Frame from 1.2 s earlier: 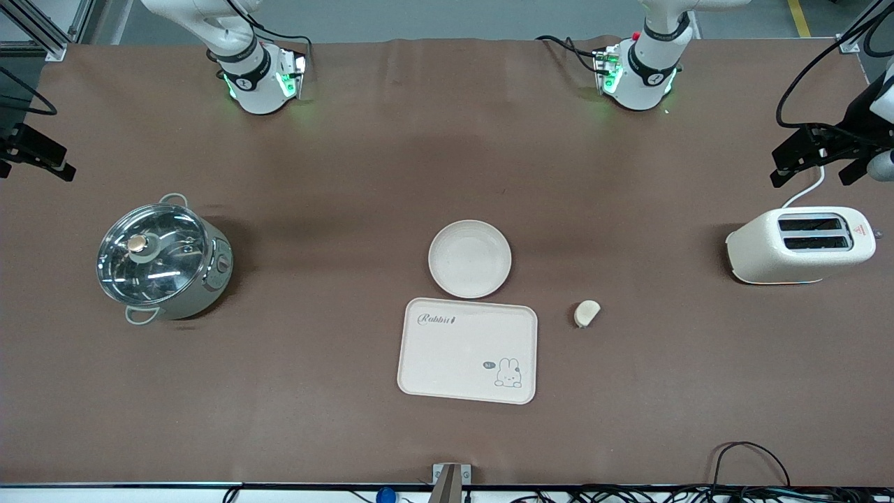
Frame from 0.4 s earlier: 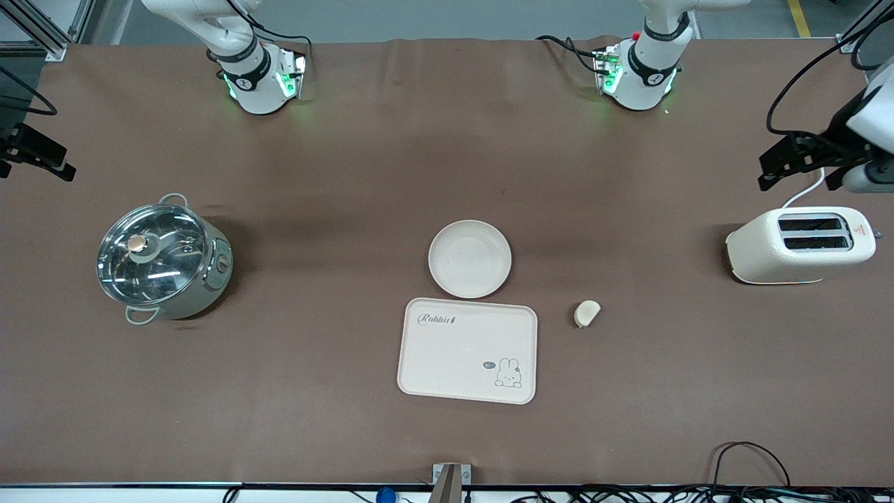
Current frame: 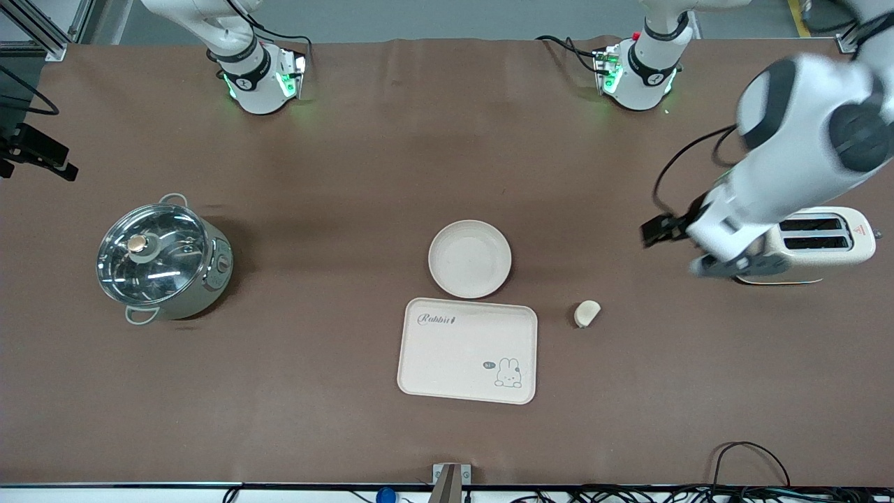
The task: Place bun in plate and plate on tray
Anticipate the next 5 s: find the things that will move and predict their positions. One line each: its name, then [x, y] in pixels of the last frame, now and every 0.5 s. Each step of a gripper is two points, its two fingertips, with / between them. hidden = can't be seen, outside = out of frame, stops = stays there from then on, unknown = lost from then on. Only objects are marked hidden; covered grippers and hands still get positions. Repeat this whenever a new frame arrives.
small white bun: [587, 313] [587, 313] [587, 313] [585, 314] [573, 317] hidden hidden [483, 265] [484, 275] [486, 293] [485, 322]
round cream plate: [469, 258] [469, 258] [469, 258] [469, 258] [469, 258] [469, 258] [469, 258] [469, 258] [470, 269] [470, 287] [468, 316]
robot's left gripper: [649, 242]/[696, 241] [591, 295]/[630, 298] [572, 303]/[607, 307] [582, 308]/[592, 309] [555, 303]/[558, 303] [483, 264]/[488, 263] [480, 277]/[511, 270] [607, 294]/[652, 293] [705, 212]/[765, 212] [731, 183]/[794, 185] [748, 186]/[810, 186]
robot's right gripper: [14, 173]/[74, 176] [51, 188]/[107, 187] [184, 240]/[226, 239] [263, 251]/[303, 250] [325, 249]/[360, 249] [369, 233]/[403, 236] [404, 237]/[435, 243] [425, 248]/[437, 250] [436, 252]/[437, 252] [441, 266]/[442, 266] [424, 311]/[425, 311]

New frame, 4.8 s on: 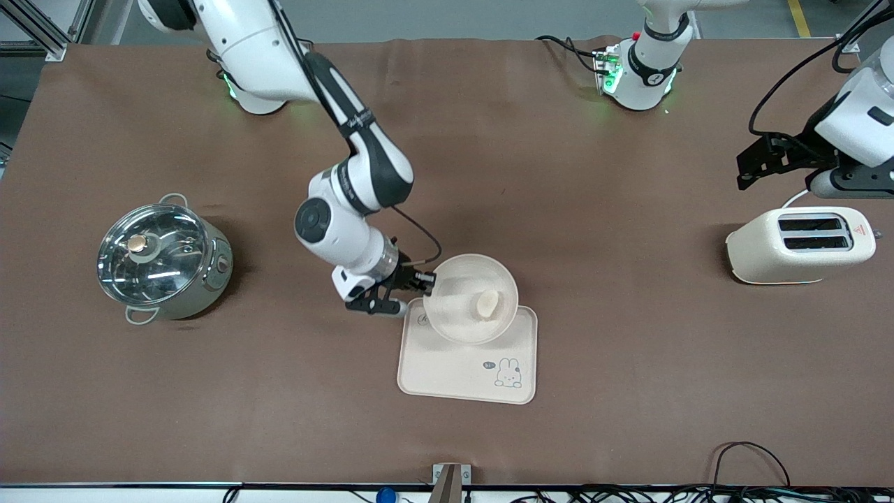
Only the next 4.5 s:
small white bun: [487, 303] [481, 334] [476, 343] stops
round cream plate: [471, 298] [464, 330] [458, 341] stops
robot's left gripper: [742, 185]/[804, 185] [751, 186]/[813, 186] [751, 186]/[814, 186] [754, 192]/[817, 191] [780, 202]/[841, 198] stops
robot's right gripper: [428, 291]/[429, 292] [424, 331]/[425, 331] [416, 338]/[417, 338] [419, 342]/[421, 342] [404, 351]/[422, 352] [360, 339]/[395, 345] [229, 316]/[269, 317] [115, 250]/[166, 249] [19, 173]/[75, 174] [18, 160]/[76, 160]

